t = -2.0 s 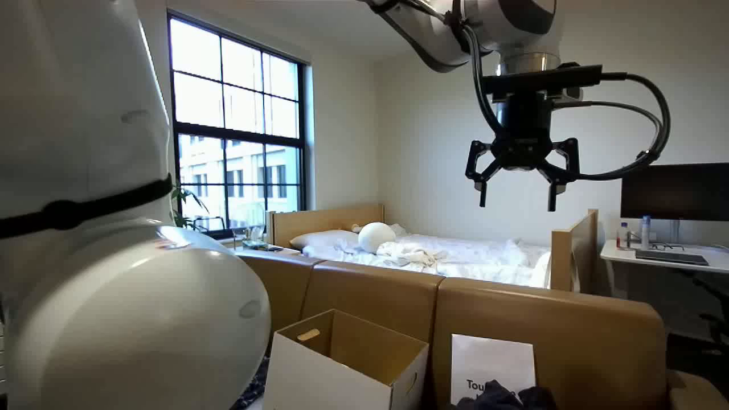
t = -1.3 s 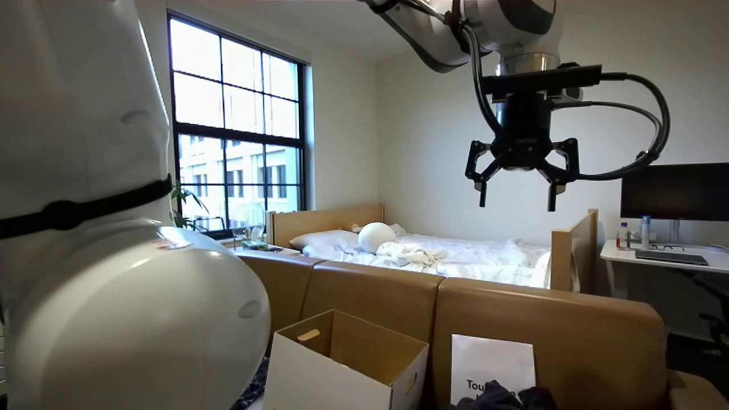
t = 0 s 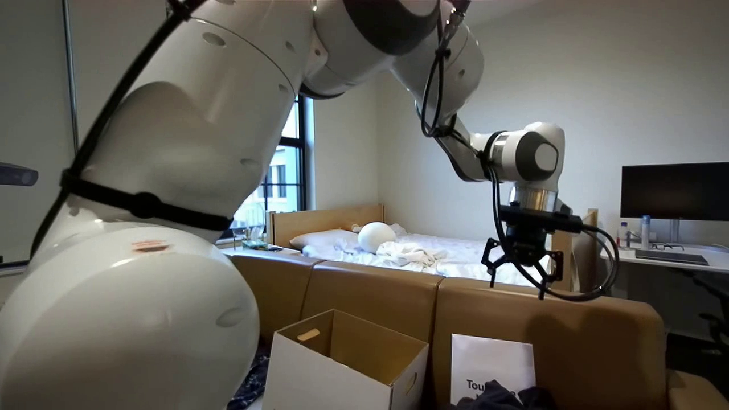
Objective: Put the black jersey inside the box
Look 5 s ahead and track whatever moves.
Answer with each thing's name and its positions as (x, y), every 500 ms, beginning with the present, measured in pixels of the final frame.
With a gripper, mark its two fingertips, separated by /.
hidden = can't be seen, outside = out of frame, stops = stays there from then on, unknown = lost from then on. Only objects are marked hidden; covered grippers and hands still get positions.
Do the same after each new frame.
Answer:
gripper: (539, 299)/(494, 288) (527, 307)/(488, 293) (529, 350)/(491, 334) (527, 344)/(491, 329) (516, 395)/(478, 379) outside outside outside outside outside (494, 401)/(485, 398)

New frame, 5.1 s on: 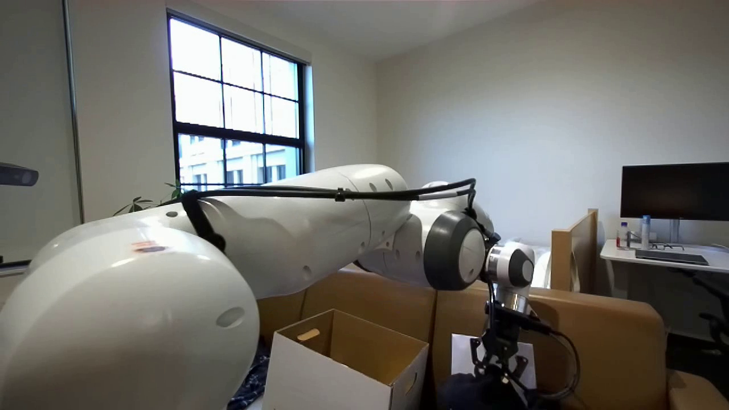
black jersey: (487, 399) (479, 387) (469, 378) (457, 370) (449, 351) (443, 327) (437, 303) (423, 286) (408, 272) (392, 258) (379, 283)
gripper: (494, 394)/(486, 390) (493, 361)/(484, 360) (462, 331)/(454, 331) (449, 314)/(440, 313) (451, 308)/(443, 308) (441, 241)/(434, 243) (414, 175)/(408, 178) (371, 114)/(366, 117) (359, 100)/(354, 103) (379, 130)/(375, 132) (374, 174)/(369, 175)

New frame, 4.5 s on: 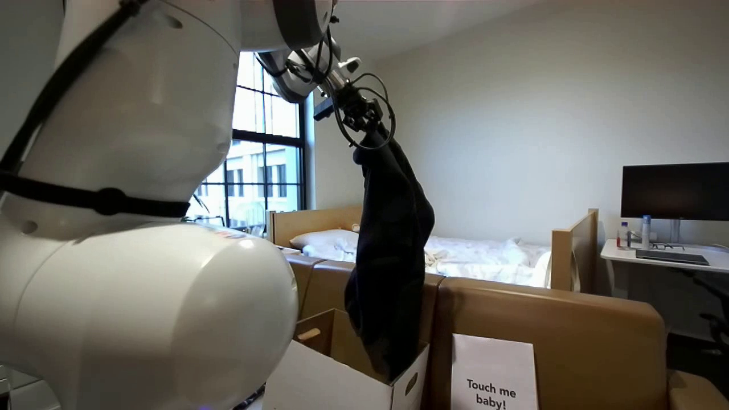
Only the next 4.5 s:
black jersey: (391, 257) (379, 284) (377, 310) (383, 332) (382, 345) stops
gripper: (379, 133)/(375, 135) (373, 176)/(368, 178) (384, 218)/(378, 219) (376, 284)/(370, 284) (373, 323)/(367, 323) (357, 346)/(351, 345) (365, 342)/(351, 343) (369, 331)/(342, 334) (360, 283)/(334, 284) (365, 246)/(342, 245)

